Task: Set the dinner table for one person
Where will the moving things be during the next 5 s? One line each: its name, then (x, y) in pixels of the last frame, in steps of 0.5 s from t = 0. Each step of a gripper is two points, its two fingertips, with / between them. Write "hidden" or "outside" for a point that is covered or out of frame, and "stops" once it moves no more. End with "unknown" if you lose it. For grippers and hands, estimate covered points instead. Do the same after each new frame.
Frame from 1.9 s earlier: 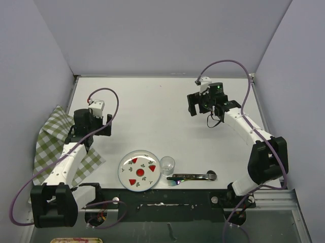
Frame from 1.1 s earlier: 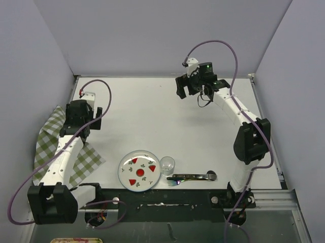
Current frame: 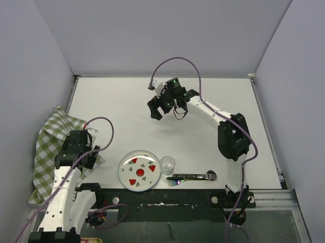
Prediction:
robot's left gripper: (67, 157)/(85, 163) (63, 142)/(81, 149) (61, 135)/(77, 141) (61, 127)/(75, 133) (53, 117)/(71, 120) (34, 106)/(55, 107) (10, 98)/(35, 94) (6, 94)/(31, 89) (11, 95)/(35, 91) (13, 94)/(37, 90) (24, 98)/(47, 96)
robot's right gripper: (152, 117)/(161, 107) (151, 116)/(160, 106) (150, 115)/(158, 105) (146, 114)/(154, 104) (136, 115)/(141, 109) (121, 132)/(125, 123) (105, 148)/(108, 133) (98, 150)/(101, 135) (87, 151)/(89, 137) (89, 157)/(91, 145) (90, 154)/(92, 141)

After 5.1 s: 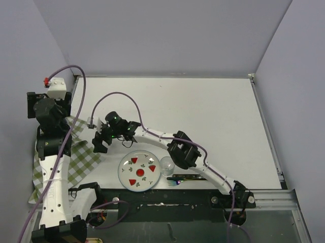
green checkered cloth: (60, 154) (60, 154) (60, 154) (60, 154) (60, 154) (60, 154) (60, 154) (60, 154) (63, 153) (82, 141) (106, 127)
robot's left gripper: (34, 103)/(55, 102) (53, 115)/(73, 121) (61, 132)/(78, 139) (66, 139)/(81, 149) (62, 133)/(76, 143) (59, 131)/(71, 142) (59, 132)/(69, 144) (61, 130)/(64, 134) (65, 130)/(65, 130) (86, 102)/(86, 102) (119, 89)/(119, 89)
robot's right gripper: (93, 151)/(96, 138) (122, 105)/(129, 93) (131, 111)/(138, 100) (141, 102)/(149, 92) (143, 104)/(151, 94) (143, 104)/(151, 94) (143, 104)/(151, 95) (144, 103)/(152, 94) (145, 102)/(153, 94) (151, 99)/(160, 91) (169, 93)/(179, 88)

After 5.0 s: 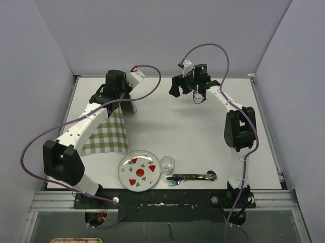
green checkered cloth: (108, 126) (132, 105) (132, 106) (133, 107) stops
robot's left gripper: (120, 87)/(120, 87) (140, 68)/(140, 68) (145, 71)/(145, 71) (147, 72)/(147, 72) (146, 73)/(146, 73) (147, 73)/(147, 73) (147, 74)/(147, 74) (147, 74)/(147, 74) (146, 74)/(146, 74) (144, 76)/(144, 76) (144, 76)/(144, 76)
robot's right gripper: (169, 93)/(179, 87) (172, 97)/(182, 91) (158, 115)/(166, 103) (161, 106)/(171, 94) (164, 101)/(173, 90) (168, 97)/(177, 86) (169, 96)/(178, 84) (169, 95)/(178, 82) (166, 97)/(174, 84) (167, 95)/(173, 86) (173, 89)/(173, 88)

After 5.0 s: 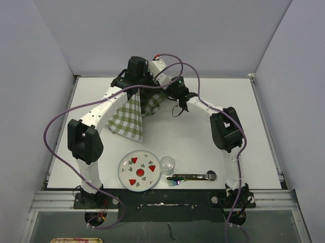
green checkered cloth: (135, 108) (135, 107) (134, 107) (134, 108) (139, 112) (142, 109) (155, 105) (158, 104) (158, 104) (160, 104) (163, 103)
robot's left gripper: (144, 76)/(144, 76) (144, 76)/(144, 76) (144, 75)/(144, 75) (143, 76)/(143, 76) (146, 83)/(152, 91) (127, 79)/(138, 89) (120, 103)/(133, 111) (131, 116)/(141, 125) (138, 120)/(146, 129) (142, 118)/(150, 128) (144, 128)/(151, 138)
robot's right gripper: (173, 89)/(173, 88) (173, 92)/(174, 90) (173, 90)/(173, 90) (175, 86)/(175, 86) (181, 78)/(181, 78) (184, 74)/(184, 74) (193, 65)/(193, 65) (195, 69)/(195, 69) (195, 73)/(195, 73) (201, 77)/(201, 77) (207, 75)/(207, 75)

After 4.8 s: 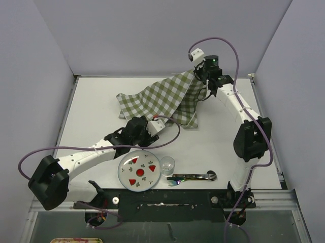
green checkered cloth: (163, 103) (164, 103) (166, 103) (167, 103) (171, 101) (174, 99) (178, 95) (176, 88) (168, 74) (163, 62) (157, 55)
robot's left gripper: (141, 127)/(148, 138) (148, 126)/(155, 136) (149, 128)/(155, 139) (149, 129)/(154, 139) (146, 128)/(147, 129) (138, 121)/(138, 121) (122, 80)/(122, 80) (120, 60)/(120, 60) (114, 28)/(114, 28) (109, 7)/(109, 7) outside
robot's right gripper: (206, 75)/(206, 75) (208, 76)/(208, 76) (211, 77)/(211, 77) (211, 77)/(211, 77) (212, 77)/(212, 77) (213, 77)/(213, 77) (221, 71)/(221, 71) (220, 64)/(220, 64) (224, 47)/(224, 47) (225, 35)/(225, 35) (216, 29)/(216, 29)

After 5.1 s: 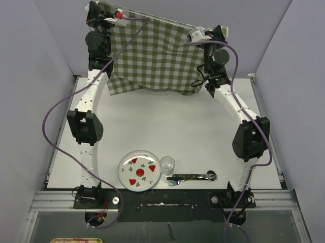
green checkered cloth: (155, 53) (148, 52) (142, 50) (143, 50) (144, 49) (145, 58) (148, 67) (153, 78) (158, 89) (160, 96) (164, 104)
robot's left gripper: (89, 1)/(89, 1) (87, 1)/(87, 1) outside outside outside outside outside (58, 13)/(58, 13) (61, 34)/(61, 34) (73, 40)/(73, 40) (100, 57)/(100, 57)
robot's right gripper: (219, 25)/(219, 25) (221, 30)/(221, 30) (217, 29)/(217, 29) (217, 26)/(217, 26) (223, 12)/(223, 12) (224, 17)/(224, 17) (219, 24)/(219, 24) (234, 28)/(234, 28) (243, 36)/(243, 36) (235, 44)/(235, 44) (218, 61)/(218, 61)

